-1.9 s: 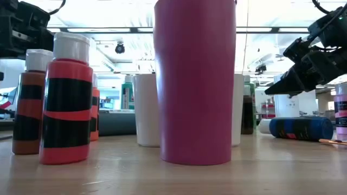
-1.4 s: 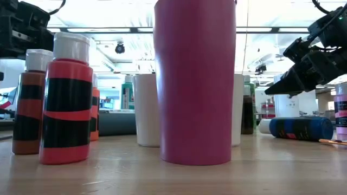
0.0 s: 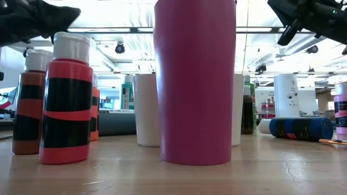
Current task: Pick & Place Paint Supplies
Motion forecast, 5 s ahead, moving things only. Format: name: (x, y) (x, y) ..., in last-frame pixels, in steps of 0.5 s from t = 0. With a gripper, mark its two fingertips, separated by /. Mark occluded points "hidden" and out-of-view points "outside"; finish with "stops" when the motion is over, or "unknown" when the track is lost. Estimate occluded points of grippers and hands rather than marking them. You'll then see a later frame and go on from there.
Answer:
robot's left gripper: (87, 21)/(86, 20) (97, 37)/(97, 34) (98, 47)/(100, 44) (98, 67)/(101, 67) (94, 81)/(97, 81) (104, 96)/(105, 98) (102, 108)/(101, 110) (102, 117)/(102, 119) (104, 120)/(105, 122) (102, 111)/(103, 112) (109, 85)/(111, 85)
robot's right gripper: (267, 2)/(267, 2) (259, 7)/(259, 7) (242, 29)/(242, 29) (241, 37)/(241, 37) (243, 46)/(243, 46) (243, 47)/(243, 47) (244, 51)/(244, 51) (245, 52)/(245, 52) stops

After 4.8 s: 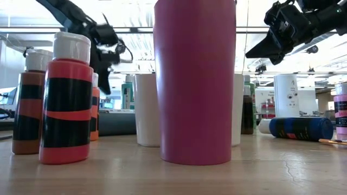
robot's left gripper: (106, 92)/(108, 92) (117, 90)/(116, 90) (109, 104)/(108, 104) (108, 115)/(106, 115) (104, 121)/(103, 121) (105, 125)/(104, 126) (105, 125)/(105, 125) (100, 114)/(100, 114) (113, 66)/(113, 66) outside outside
robot's right gripper: (246, 56)/(246, 56) (245, 54)/(245, 54) (248, 60)/(248, 61) (248, 60)/(248, 60) (248, 61)/(248, 61) (248, 61)/(248, 61) (248, 61)/(248, 61) (248, 61)/(248, 61) (248, 60)/(248, 60) (242, 44)/(242, 44) (242, 44)/(242, 44)

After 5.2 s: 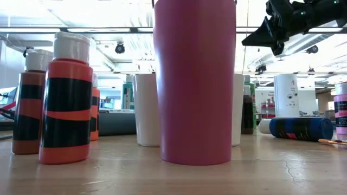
robot's right gripper: (242, 44)/(242, 44) (243, 46)/(243, 46) (243, 46)/(243, 46) (243, 47)/(243, 47) (245, 50)/(245, 50) (245, 50)/(245, 50) (245, 52)/(245, 52) (246, 52)/(246, 52) (247, 55)/(247, 55) (240, 60)/(240, 60) (216, 65)/(216, 66)

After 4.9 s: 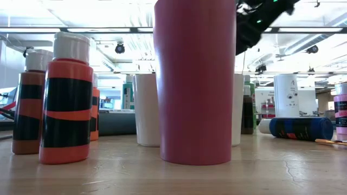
robot's left gripper: outside outside outside (144, 8)/(142, 4) (143, 17)/(141, 13) (142, 18)/(141, 13) (143, 15)/(141, 11) (145, 19)/(144, 17) (144, 24)/(143, 23) stops
robot's right gripper: (220, 62)/(220, 62) (211, 85)/(209, 85) (203, 92)/(204, 92) (205, 93)/(209, 95) (205, 94)/(212, 97) (202, 95)/(206, 97) (207, 90)/(207, 90) (202, 98)/(199, 97) (198, 94)/(200, 95) (200, 110)/(205, 112) (200, 120)/(207, 121)

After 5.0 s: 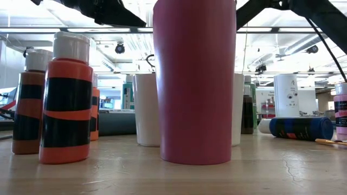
robot's right gripper: (200, 120)/(207, 121) (201, 121)/(207, 122) (203, 125)/(207, 126) (205, 126)/(206, 126) (201, 115)/(201, 115) (200, 67)/(200, 67) (208, 16)/(208, 16) outside outside outside outside

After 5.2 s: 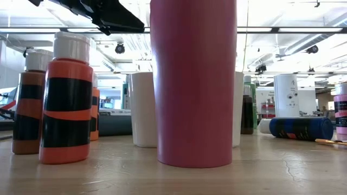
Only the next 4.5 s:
pink tumbler: (194, 81) (194, 81) (194, 81) (194, 81) (194, 81) (194, 81) (194, 81) (207, 84) stops
robot's right gripper: outside outside outside outside outside outside outside (181, 8)/(181, 8) (182, 11)/(181, 11) outside

